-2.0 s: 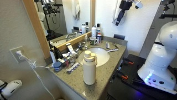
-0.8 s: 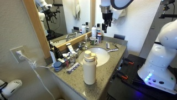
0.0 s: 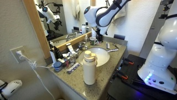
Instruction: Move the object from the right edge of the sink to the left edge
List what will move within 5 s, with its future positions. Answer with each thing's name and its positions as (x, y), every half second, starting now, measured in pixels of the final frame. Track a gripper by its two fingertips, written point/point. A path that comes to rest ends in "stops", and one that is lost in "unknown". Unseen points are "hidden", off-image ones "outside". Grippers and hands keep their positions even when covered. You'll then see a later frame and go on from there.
gripper: (106, 35)/(102, 42) (107, 40)/(104, 46) (107, 43)/(104, 49) (106, 44)/(103, 50) (105, 45)/(101, 50) (105, 47)/(101, 52) (106, 48)/(102, 54) (107, 49)/(103, 54) (108, 49)/(104, 54) (109, 49)/(105, 54) (109, 50)/(106, 54)

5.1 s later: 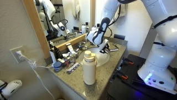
blue and white packet strip: (113, 50) (113, 50) (112, 50) (111, 50) (109, 50) (102, 49) (99, 49) (97, 50) (96, 50) (96, 50) (95, 50)
gripper: (109, 50)/(107, 53) (109, 51)/(108, 52) (109, 51)/(109, 52) (109, 50)/(109, 50) (107, 48)/(107, 48) (102, 47)/(102, 47) (97, 47)/(97, 48) (94, 48)/(93, 48) (93, 48)/(93, 48) (93, 48)/(93, 49) (92, 48)/(92, 49)

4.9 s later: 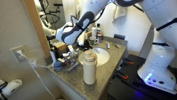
blue and white packet strip: (95, 50) (94, 50) (90, 52) (87, 55) (84, 59) (80, 63) (79, 64) (78, 64) stops
gripper: (92, 48)/(92, 49) (91, 48)/(91, 49) (88, 50)/(88, 51) (84, 53)/(84, 54) (81, 57)/(81, 58) (77, 61)/(78, 62) (75, 64)/(75, 64) (74, 62)/(75, 65) (72, 59)/(74, 66) (71, 53)/(74, 62) (70, 48)/(72, 57)

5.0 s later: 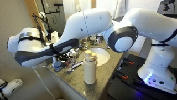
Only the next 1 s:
gripper: (70, 48)/(72, 57) (67, 41)/(69, 50) (66, 32)/(67, 41)

